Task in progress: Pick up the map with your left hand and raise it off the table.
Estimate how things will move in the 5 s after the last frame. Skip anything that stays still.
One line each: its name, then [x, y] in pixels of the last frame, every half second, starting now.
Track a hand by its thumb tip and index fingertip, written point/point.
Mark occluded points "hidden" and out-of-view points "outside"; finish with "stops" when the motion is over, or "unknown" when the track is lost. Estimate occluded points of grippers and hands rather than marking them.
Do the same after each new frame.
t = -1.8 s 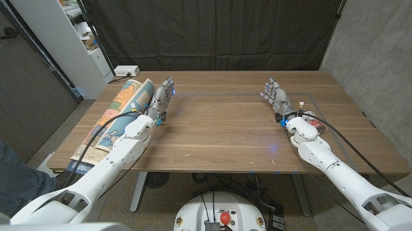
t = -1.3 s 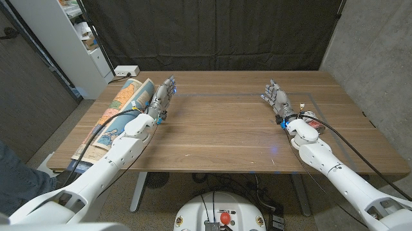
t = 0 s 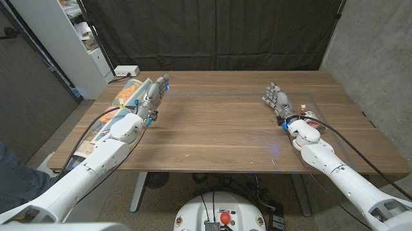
left robot hand: [162, 79]/[167, 74] [157, 77]/[163, 72] [154, 77]/[160, 71] [149, 77]/[156, 71] [143, 78]/[150, 73] [136, 78]/[144, 74] [130, 79]/[139, 75] [125, 80]/[133, 76] [120, 83]/[129, 78] [117, 85]/[126, 80] [119, 86]/[123, 84]

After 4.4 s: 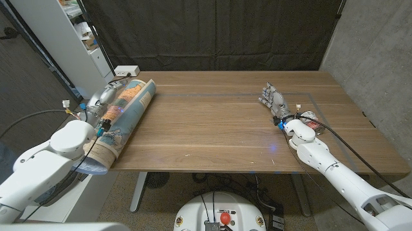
left robot hand: [117, 85]/[126, 80] [118, 86]/[124, 83] [120, 88]/[123, 86] [120, 90]/[122, 88] [120, 91]/[121, 91] [122, 93]/[120, 94] [123, 96]/[118, 96] [124, 98]/[118, 99] [126, 100]/[118, 102] [128, 102]/[119, 105] [130, 106]/[120, 108]

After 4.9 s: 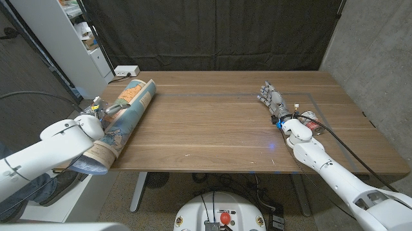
rolled paper world map: [118, 124] [118, 124] [118, 125] [119, 125] [120, 126] [121, 127] [121, 127] [122, 128] [125, 129] [128, 128] [130, 126]
left robot hand: [129, 105]/[120, 108] [131, 108]/[121, 111] [132, 111]/[122, 113] [134, 114]/[123, 115] [132, 117]/[124, 116] [129, 119]/[124, 116] [126, 119]/[123, 116] [124, 119]/[122, 115] [123, 119]/[121, 114] stops

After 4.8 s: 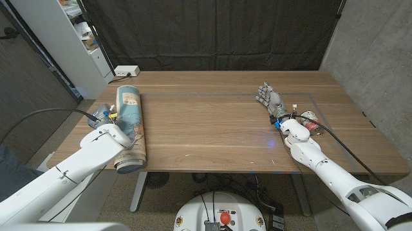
rolled paper world map: [129, 128] [131, 123] [132, 118] [133, 112] [135, 106] [136, 101] [137, 97] [139, 92] [140, 89] [140, 85] [141, 83]
left robot hand: [122, 117]/[120, 113] [124, 113]/[122, 109] [125, 109]/[123, 105] [126, 106]/[123, 101] [126, 102]/[124, 97] [126, 98]/[124, 93] [126, 94]/[124, 88] [126, 90]/[124, 83] [126, 86]/[124, 79] [126, 82]/[125, 75] [127, 78]/[125, 71]

